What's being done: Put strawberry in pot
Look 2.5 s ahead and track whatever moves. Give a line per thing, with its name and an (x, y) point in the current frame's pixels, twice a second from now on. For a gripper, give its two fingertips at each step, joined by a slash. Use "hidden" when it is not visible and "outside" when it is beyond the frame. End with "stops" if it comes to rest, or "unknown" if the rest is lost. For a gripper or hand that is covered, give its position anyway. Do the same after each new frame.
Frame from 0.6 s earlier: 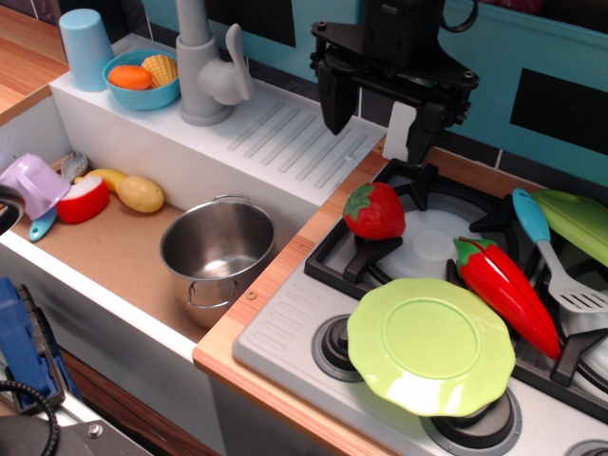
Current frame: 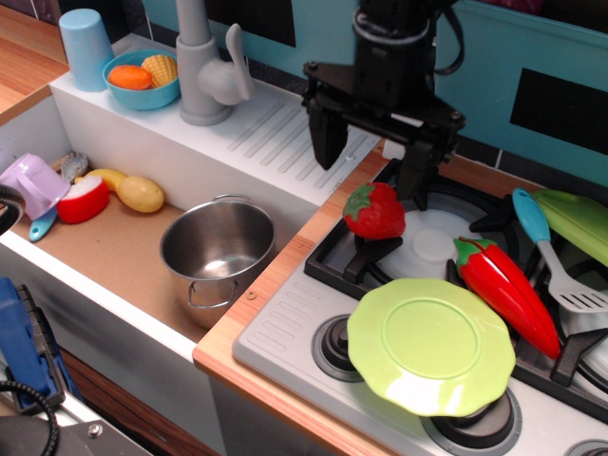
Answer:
red toy strawberry: (374, 212) (375, 212) (378, 212) (370, 204) (317, 163) (248, 167)
black robot gripper: (326, 169)/(403, 199) (334, 192)/(408, 222) (343, 211)/(411, 238) (336, 206)/(400, 230) (283, 162)/(346, 189) (216, 166)/(272, 197)

